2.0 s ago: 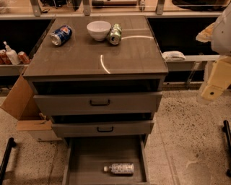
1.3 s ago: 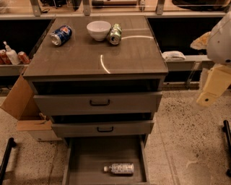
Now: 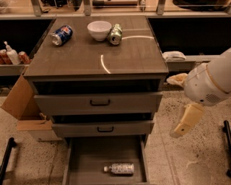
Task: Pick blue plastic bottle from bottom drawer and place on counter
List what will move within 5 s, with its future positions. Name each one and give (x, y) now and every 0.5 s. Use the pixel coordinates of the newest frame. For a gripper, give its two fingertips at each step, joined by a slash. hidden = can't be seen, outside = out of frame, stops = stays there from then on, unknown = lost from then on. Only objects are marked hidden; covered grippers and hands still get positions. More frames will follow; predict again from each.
robot gripper: (167, 80)/(173, 136) (156, 94)/(160, 149) (147, 103)/(151, 156) (141, 110)/(145, 161) (135, 117)/(139, 165) (129, 124)/(133, 170) (127, 127)/(131, 171) (125, 131)/(127, 174) (120, 136)/(121, 177) (116, 140)/(115, 178) (113, 142)/(112, 178)

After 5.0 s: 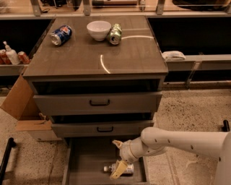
robot gripper: (113, 142)/(112, 178) (115, 151)/(113, 184) (114, 152)/(114, 184) (116, 152)/(117, 183) (118, 152)/(118, 183) (119, 150)/(120, 181) (121, 149)/(122, 178) (122, 149)/(123, 178) (120, 149)/(122, 177) (119, 151)/(120, 177) (117, 155)/(119, 177)

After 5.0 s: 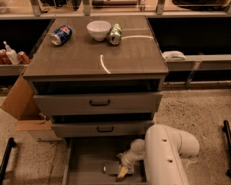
clear plastic bottle with blue label: (119, 168) (119, 168) (118, 168) (118, 167) (121, 164) (121, 163) (123, 161) (124, 154) (125, 151) (128, 144) (131, 135)
robot gripper: (117, 155)/(119, 177) (117, 157)/(118, 176) (117, 159)/(117, 176) (117, 160)/(117, 174) (119, 157)/(120, 172) (119, 156)/(121, 171) (121, 154)/(123, 170) (121, 145)/(126, 163) (122, 142)/(126, 160) (124, 135)/(129, 153) (127, 126)/(133, 145)

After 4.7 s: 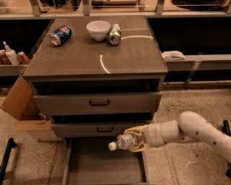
clear plastic bottle with blue label: (129, 141) (133, 132) (136, 123) (141, 111) (144, 77) (141, 71) (135, 63) (130, 56) (128, 54) (126, 53) (123, 51)
robot gripper: (125, 132)/(130, 151) (128, 122)/(134, 142) (131, 113)/(138, 133) (134, 100)/(142, 121) (136, 66)/(145, 89) (134, 61)/(142, 83) (129, 52)/(139, 74) (125, 45)/(135, 66) (122, 44)/(133, 64) (120, 43)/(131, 62) (116, 42)/(127, 59)

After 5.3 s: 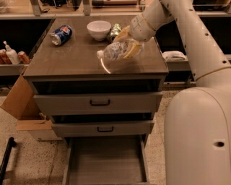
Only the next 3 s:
clear plastic bottle with blue label: (121, 50) (120, 50) (118, 52) (116, 54) stops
robot gripper: (113, 41)/(124, 58) (112, 41)/(123, 58) (111, 35)/(126, 62) (109, 29)/(129, 66) (108, 27)/(130, 65) (113, 24)/(134, 63) (127, 14)/(146, 57)

